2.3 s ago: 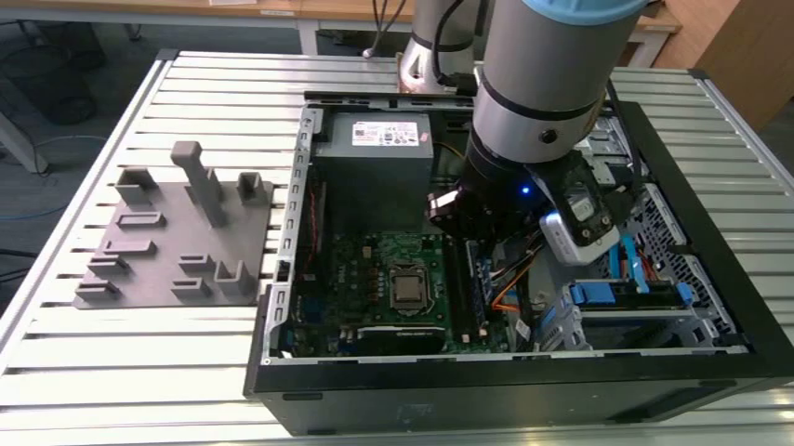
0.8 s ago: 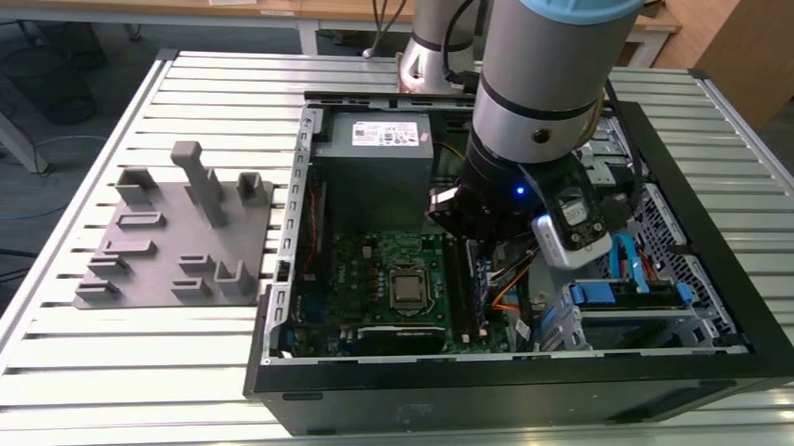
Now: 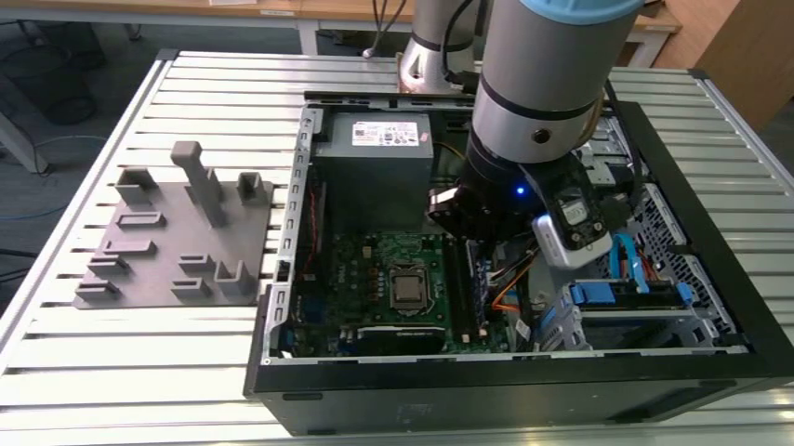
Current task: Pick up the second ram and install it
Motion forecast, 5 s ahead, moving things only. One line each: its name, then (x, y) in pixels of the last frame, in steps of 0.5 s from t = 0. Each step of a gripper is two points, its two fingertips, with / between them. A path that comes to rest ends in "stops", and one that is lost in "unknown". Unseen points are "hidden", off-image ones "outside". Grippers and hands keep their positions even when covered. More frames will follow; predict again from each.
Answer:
gripper: (485, 252)/(481, 252) (484, 252)/(481, 252) (484, 252)/(481, 252) (484, 253)/(481, 253) (483, 256)/(479, 256) (482, 258)/(479, 258) (481, 259)/(478, 259) (479, 261)/(475, 261) (476, 264)/(472, 264) stops

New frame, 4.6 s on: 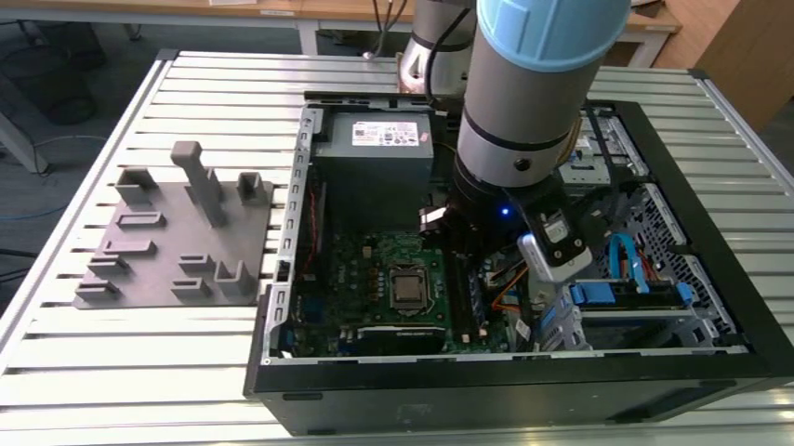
blue RAM stick: (474, 281) (472, 282) (470, 282) (467, 282) (465, 282) (461, 283) (458, 284) (456, 284) (454, 285) stops
gripper: (474, 264)/(471, 264) (473, 265)/(470, 265) (470, 266)/(467, 266) (466, 268)/(463, 268) (460, 269)/(457, 269) (455, 271)/(452, 271) (452, 272)/(449, 272) (449, 273)/(446, 273) (447, 275)/(444, 275) (444, 276)/(441, 276) (441, 278)/(438, 278)

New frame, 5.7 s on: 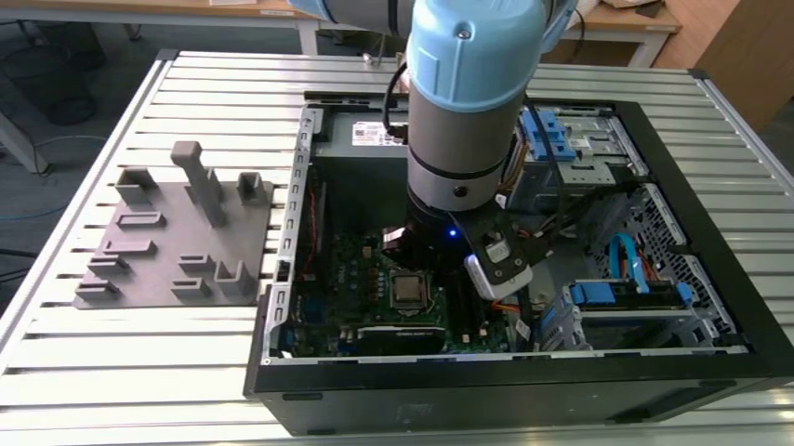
blue RAM stick: (447, 286) (448, 286) (453, 286) (462, 285) (466, 285) stops
gripper: (439, 280)/(436, 280) (439, 280)/(436, 280) (445, 279)/(442, 279) (456, 279)/(452, 279) (461, 280)/(457, 280) stops

